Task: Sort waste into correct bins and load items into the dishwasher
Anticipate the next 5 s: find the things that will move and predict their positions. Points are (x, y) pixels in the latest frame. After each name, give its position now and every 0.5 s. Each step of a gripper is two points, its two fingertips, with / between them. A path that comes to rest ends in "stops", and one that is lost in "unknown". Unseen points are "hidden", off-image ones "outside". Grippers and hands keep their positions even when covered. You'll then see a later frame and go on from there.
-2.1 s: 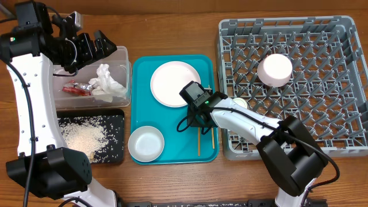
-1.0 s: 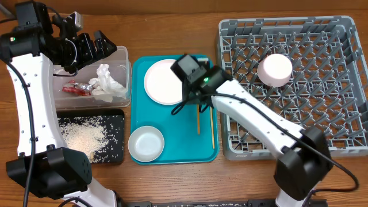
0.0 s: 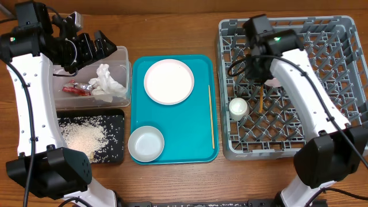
wooden chopstick: (263, 75) (259, 81) (252, 92) stops
wooden chopstick: (211, 117) (211, 117) (211, 117) (211, 117) (211, 117) (211, 117) (210, 117) (210, 117) (208, 117) (206, 118) (203, 119)
robot's right gripper: (263, 73)/(263, 73) (258, 78)/(258, 78) (254, 79)/(260, 79) (229, 74)/(235, 75) (199, 84)/(209, 85) (192, 101)/(205, 101) (196, 101)/(210, 101) (198, 108)/(212, 108) (195, 111)/(207, 111) (195, 114)/(205, 114) (199, 118)/(203, 117)

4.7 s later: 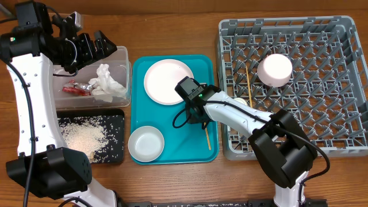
wooden chopstick: (205, 118) (202, 120) (204, 121) (205, 104) (234, 82) (255, 74) (250, 82) (248, 90) stops
robot's right gripper: (196, 117)/(205, 116) (200, 118)/(202, 117) (204, 120)/(204, 120) (202, 102)/(202, 102) (240, 76)/(240, 76) (257, 71)/(257, 71) (255, 73)/(258, 72) (251, 73)/(258, 72) (210, 62)/(216, 62) (159, 81)/(169, 77) (168, 89)/(178, 85)

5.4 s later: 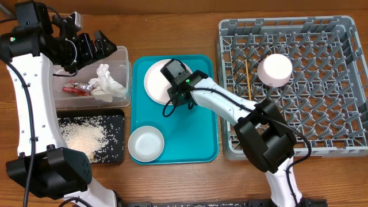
pale pink plate: (169, 82) (184, 88) (186, 88) (186, 88) (186, 88) (185, 88) (187, 72) (229, 50) (254, 38) (255, 42) (249, 42)
robot's right gripper: (178, 97)/(188, 93) (193, 99)/(205, 97) (176, 92)/(188, 89) (161, 101)/(174, 96) (164, 106)/(173, 101) (164, 103)/(164, 103) (172, 71)/(172, 71) (247, 27)/(247, 27) (254, 30)/(254, 30) (252, 37)/(252, 37) (249, 29)/(249, 29)

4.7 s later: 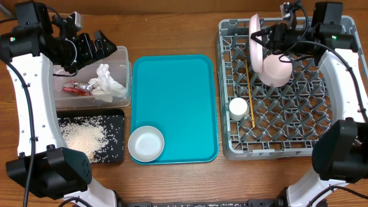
pale pink plate: (256, 44) (244, 40) (248, 44) (250, 49) (246, 54) (243, 56) stops
light grey bowl: (146, 144) (146, 144) (146, 144) (146, 144) (146, 144) (146, 144) (146, 144) (146, 144) (150, 139) (170, 121) (178, 113)
robot's right gripper: (252, 37)/(252, 37) (248, 31)/(248, 31) (250, 35)/(250, 35) (252, 39)/(252, 39) (250, 42)/(253, 44) (256, 35)/(261, 39) (199, 66)/(208, 65) (151, 133)/(160, 125) (161, 132)/(164, 130) (187, 110)/(192, 106) (181, 97)/(193, 92)

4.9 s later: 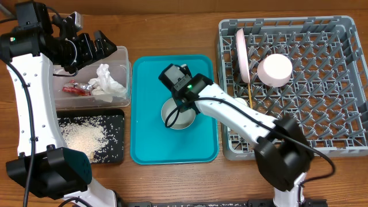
light grey bowl: (178, 113) (178, 112) (180, 111) (181, 110) (184, 108) (183, 109) (187, 110) (244, 91) (263, 87) (267, 89) (274, 92)
robot's right gripper: (186, 99)/(198, 93) (163, 117)/(175, 110) (168, 127)/(178, 121) (175, 125)/(184, 120) (179, 123)/(183, 120) (180, 120)/(180, 120) (173, 120)/(173, 120) (240, 89)/(240, 89) (283, 80)/(283, 80) (275, 81)/(275, 81) (285, 83)/(285, 83)

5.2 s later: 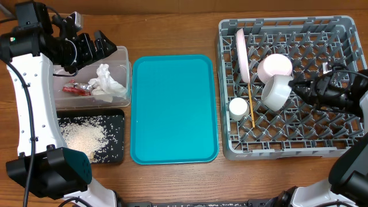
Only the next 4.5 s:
light grey bowl: (277, 93) (282, 106) (282, 113) stops
robot's right gripper: (289, 84)/(289, 85) (299, 81)/(301, 84) (310, 71)/(313, 77) (269, 74)/(298, 81) (269, 75)/(299, 80) (270, 72)/(302, 77) (323, 112)/outside (323, 159)/outside (277, 132)/(312, 121) (258, 121)/(289, 107)

